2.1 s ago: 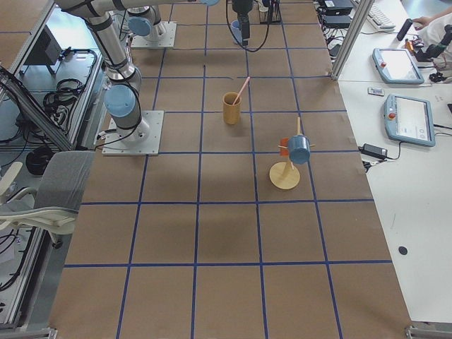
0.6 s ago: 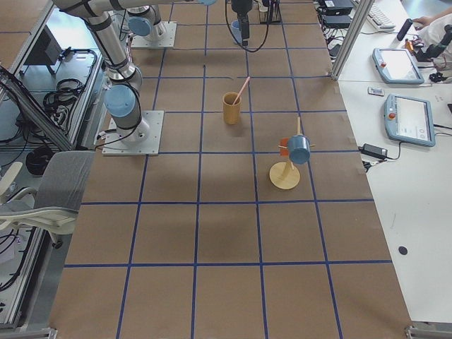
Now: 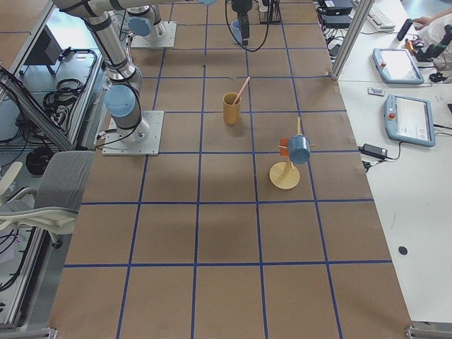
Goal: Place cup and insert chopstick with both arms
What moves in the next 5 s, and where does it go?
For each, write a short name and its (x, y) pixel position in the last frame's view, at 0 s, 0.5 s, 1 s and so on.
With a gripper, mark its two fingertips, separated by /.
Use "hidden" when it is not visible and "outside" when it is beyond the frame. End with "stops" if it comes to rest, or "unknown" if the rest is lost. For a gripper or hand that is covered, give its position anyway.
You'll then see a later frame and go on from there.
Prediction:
light blue cup: (237, 32) (237, 32) (237, 32) (237, 32) hidden hidden hidden hidden (239, 31) (244, 38) (248, 48)
pink chopstick: (239, 95) (239, 95) (239, 95) (239, 95) (239, 95) (239, 95) (239, 92) (240, 87) (241, 82) (245, 73) (250, 65)
right gripper (near arm): (245, 46)/(245, 42) (249, 49)/(248, 45) (253, 61)/(249, 58) (256, 77)/(249, 73) (253, 81)/(246, 76) (251, 85)/(243, 80) (250, 81)/(244, 76) (251, 74)/(246, 71) (251, 67)/(248, 65) (254, 56)/(251, 55) (257, 48)/(255, 46)
left gripper (far arm): outside outside outside outside outside (235, 28)/(239, 28) (236, 28)/(239, 28) (237, 28)/(240, 28) (238, 28)/(241, 28) (242, 34)/(245, 34) (247, 43)/(250, 43)

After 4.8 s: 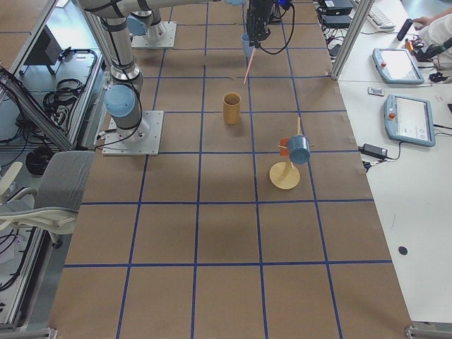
light blue cup: (248, 45) (250, 56) (252, 66) (253, 68) stops
pink chopstick: (249, 65) (253, 64) (256, 62) (258, 52) (259, 43) (258, 47) (256, 50) (256, 54) (255, 58) (255, 62) (259, 64)
right gripper (near arm): (256, 48)/(254, 47) (260, 48)/(257, 46) (263, 47)/(260, 45) (263, 37)/(260, 36) (263, 29)/(260, 28) (262, 31)/(259, 30) (260, 33)/(258, 32) (259, 37)/(257, 36) (259, 42)/(257, 42) (258, 48)/(256, 47) (266, 49)/(264, 47)
left gripper (far arm): (246, 40)/(249, 40) (248, 51)/(251, 51) (250, 62)/(253, 62) outside outside outside outside outside outside outside outside

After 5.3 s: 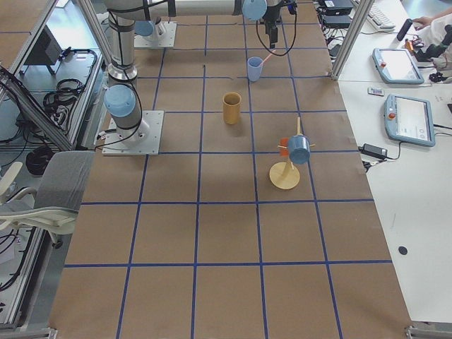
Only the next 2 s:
right gripper (near arm): (273, 49)/(272, 45) (264, 52)/(264, 48) (256, 54)/(256, 50) stops

